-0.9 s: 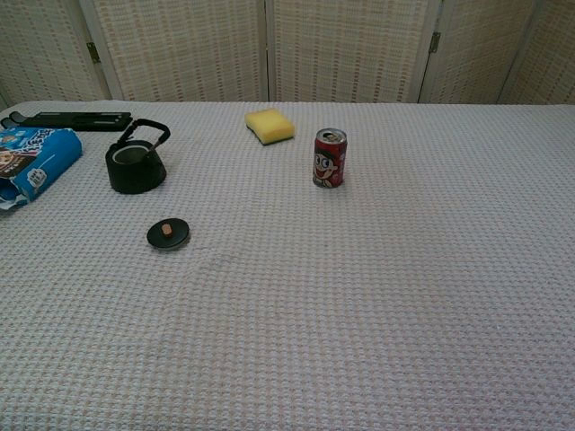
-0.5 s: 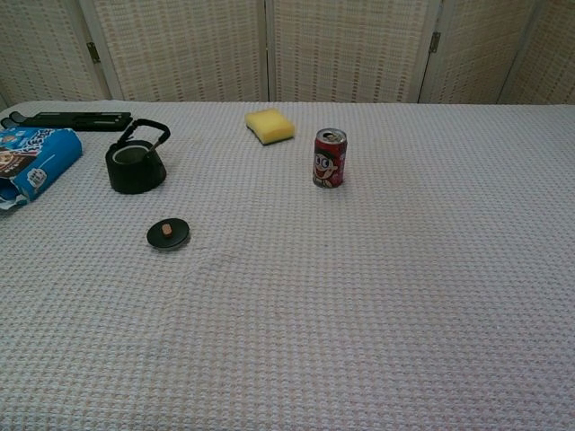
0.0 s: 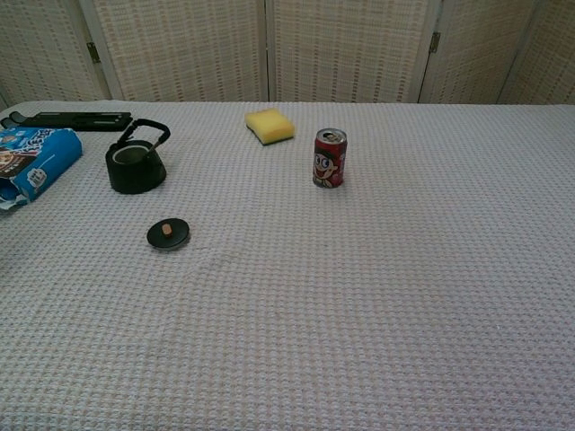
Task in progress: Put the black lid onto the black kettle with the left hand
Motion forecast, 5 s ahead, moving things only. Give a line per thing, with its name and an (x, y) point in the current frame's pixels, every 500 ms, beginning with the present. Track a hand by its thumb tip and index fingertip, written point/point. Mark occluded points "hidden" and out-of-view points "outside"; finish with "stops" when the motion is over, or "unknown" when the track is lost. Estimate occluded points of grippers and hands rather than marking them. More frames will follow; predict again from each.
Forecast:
black lid with brown knob: (168, 233) (168, 233) (168, 233) (168, 233) (168, 233) (168, 233) (164, 231) (145, 171) (136, 152) (130, 143) (131, 147)
left robot hand: outside (31, 190)/(83, 135) (106, 222)/(169, 171) (126, 243)/(180, 203) (146, 250)/(194, 216) (152, 251)/(193, 221) (153, 248)/(187, 221) (134, 189)/(166, 161) (124, 167)/(154, 145) (118, 155)/(146, 136) (117, 158)/(148, 136)

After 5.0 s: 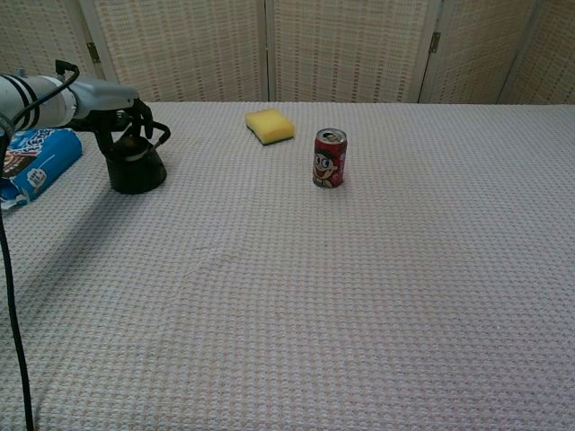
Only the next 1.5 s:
left robot hand: (117, 158)/(148, 136) (112, 157)/(150, 124) (103, 144)/(140, 99) outside

